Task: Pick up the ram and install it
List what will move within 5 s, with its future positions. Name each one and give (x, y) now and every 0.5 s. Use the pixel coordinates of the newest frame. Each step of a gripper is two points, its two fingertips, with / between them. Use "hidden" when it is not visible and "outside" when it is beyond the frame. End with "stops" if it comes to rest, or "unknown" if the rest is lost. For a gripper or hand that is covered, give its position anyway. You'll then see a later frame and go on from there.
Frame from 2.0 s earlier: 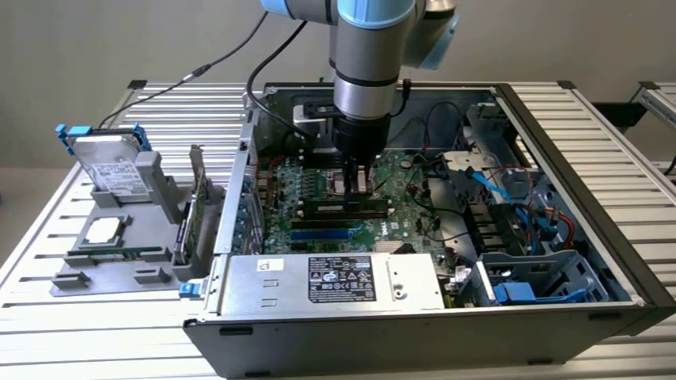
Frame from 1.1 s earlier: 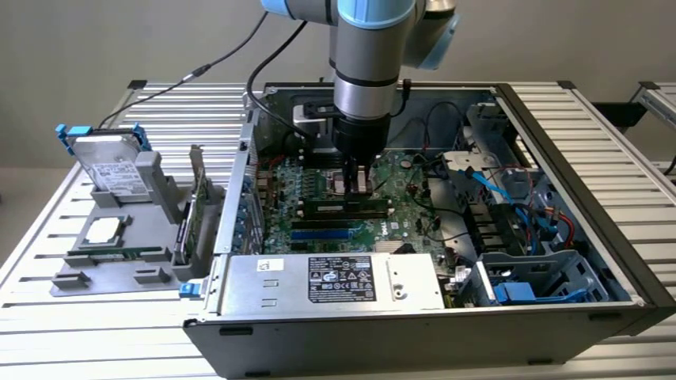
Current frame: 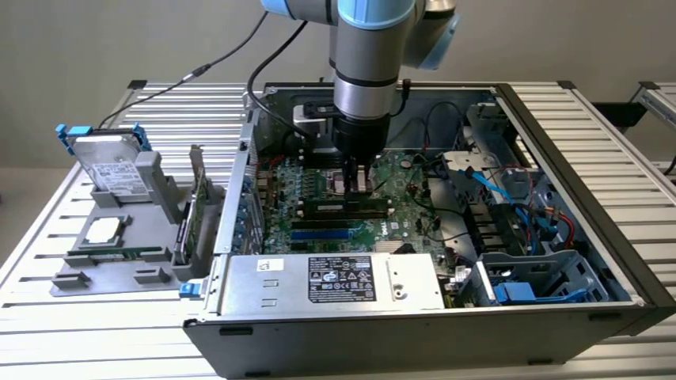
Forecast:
gripper: (350, 206)/(350, 208) (350, 206)/(350, 208) (350, 206)/(350, 208) (349, 206)/(350, 208) (349, 203)/(350, 211) (348, 199)/(351, 214) (349, 193)/(352, 212) (349, 187)/(352, 206) (349, 186)/(352, 203) (350, 192)/(351, 198) (351, 195)/(351, 195)

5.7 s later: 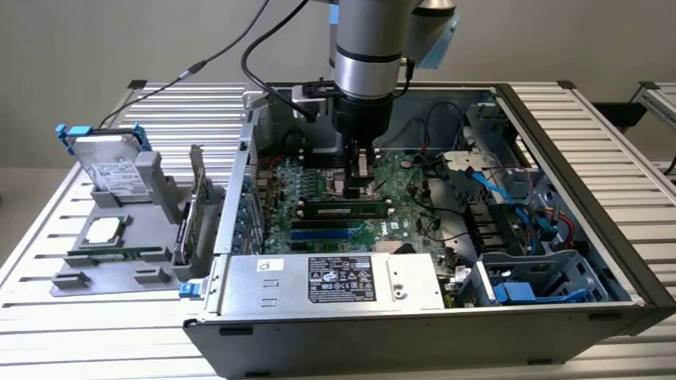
gripper: (351, 195)/(351, 195) (351, 195)/(351, 195) (353, 195)/(353, 195) (366, 194)/(366, 194) (369, 195)/(369, 195) (369, 198)/(369, 198) stops

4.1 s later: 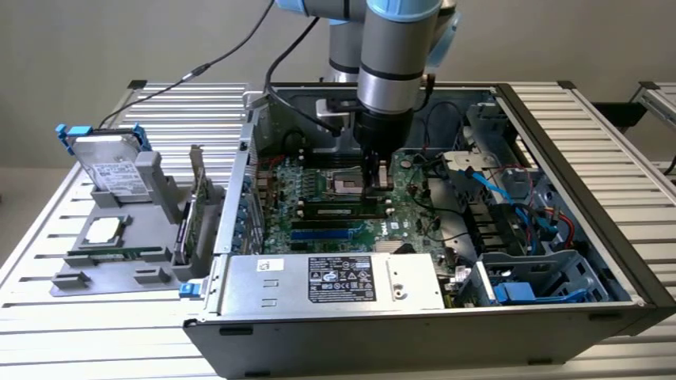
gripper: (368, 203)/(368, 204) (368, 204)/(368, 204) (367, 201)/(367, 201) (361, 196)/(361, 196) (354, 196)/(354, 196) (346, 197)/(346, 197) (340, 200)/(340, 200) (339, 204)/(339, 204) (339, 205)/(339, 205) (339, 202)/(339, 202) (344, 200)/(344, 200)

